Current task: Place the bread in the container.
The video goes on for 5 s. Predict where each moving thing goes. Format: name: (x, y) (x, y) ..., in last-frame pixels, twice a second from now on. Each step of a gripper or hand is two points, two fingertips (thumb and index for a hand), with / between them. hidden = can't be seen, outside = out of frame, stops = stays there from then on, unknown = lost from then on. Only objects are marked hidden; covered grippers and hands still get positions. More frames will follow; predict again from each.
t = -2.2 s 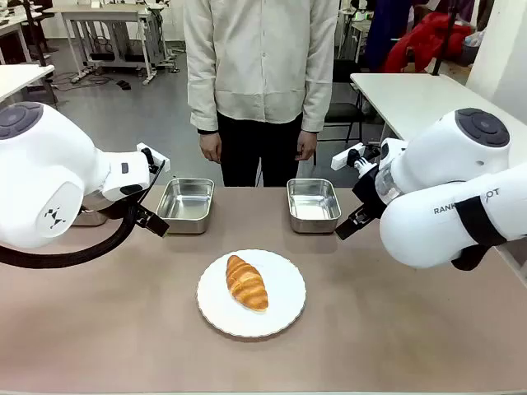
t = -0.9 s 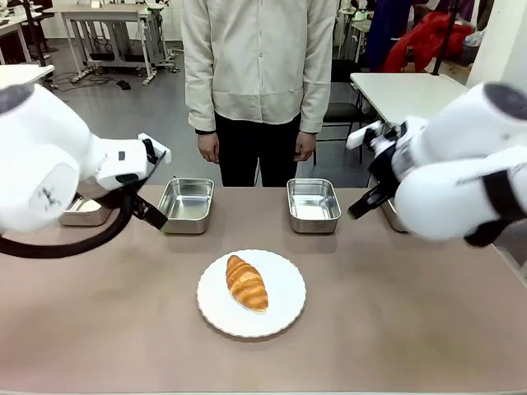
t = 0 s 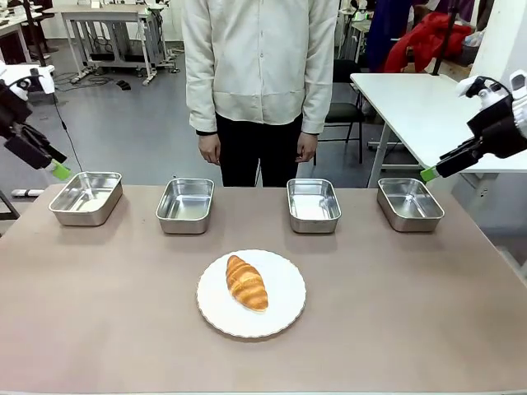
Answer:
robot's left gripper: (68, 177)/(67, 162) (80, 179)/(78, 163) (31, 142)/(34, 130) (2, 116)/(7, 104) outside stops
robot's right gripper: (442, 164)/(423, 177) (442, 163)/(422, 177) (469, 143)/(450, 156) (486, 131)/(469, 141) (499, 126)/(483, 134) stops

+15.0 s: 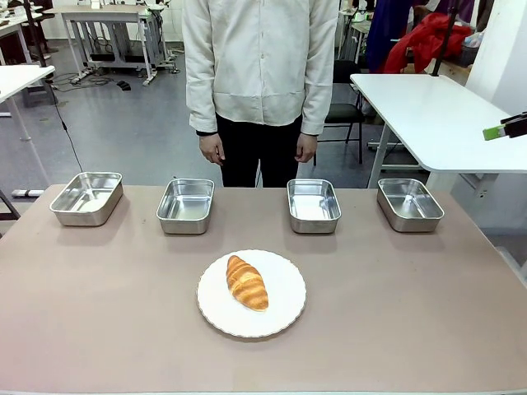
hand on the left: (223, 159)/(221, 165) (223, 159)/(221, 165) (223, 159)/(221, 165) (223, 159)/(221, 165) (223, 159)/(221, 165) (224, 159)/(222, 165) (211, 164)/(206, 172) (205, 170)/(197, 177) stops
hand on the right: (297, 155)/(296, 160) (297, 155)/(296, 160) (298, 155)/(296, 160) (298, 155)/(296, 160) (298, 155)/(296, 160) (299, 155)/(297, 160) (302, 154)/(299, 160) (314, 153)/(312, 159) (322, 153)/(319, 158) (317, 154)/(315, 160) (312, 156)/(311, 161)

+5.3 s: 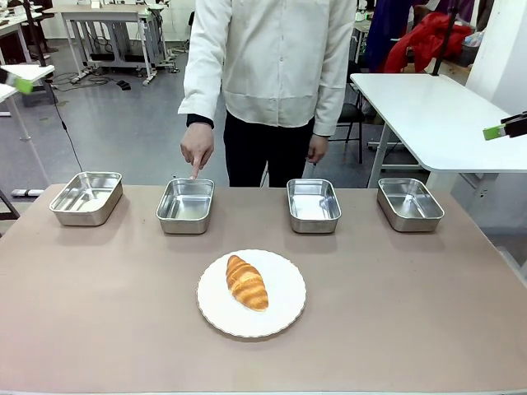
robot's left gripper: (28, 90)/(20, 82) (137, 92)/(112, 87) (200, 153)/(157, 150) (207, 165)/(163, 163) (212, 167)/(167, 167) (256, 224)/(213, 233) (267, 263)/(225, 277) (265, 266)/(223, 281) (262, 276)/(221, 290) (266, 282)/(226, 295) (262, 287)/(234, 297)

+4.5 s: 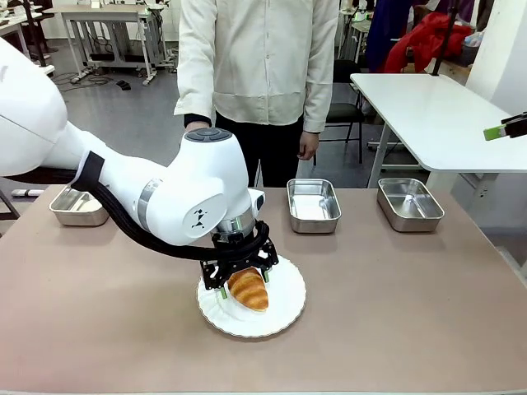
golden croissant: (247, 283) (247, 283) (249, 283) (245, 270) (222, 233) (173, 193) (174, 196) (178, 195) (181, 194) (185, 203) (187, 206)
robot's left gripper: (266, 282)/(226, 295) (262, 287)/(234, 297) (259, 286)/(236, 293) (259, 285)/(236, 292) (234, 231)/(209, 237) (184, 196)/(162, 197) (189, 202)/(169, 202) (192, 200)/(174, 200) (197, 196)/(174, 195) (199, 194)/(169, 194) (201, 193)/(170, 193)

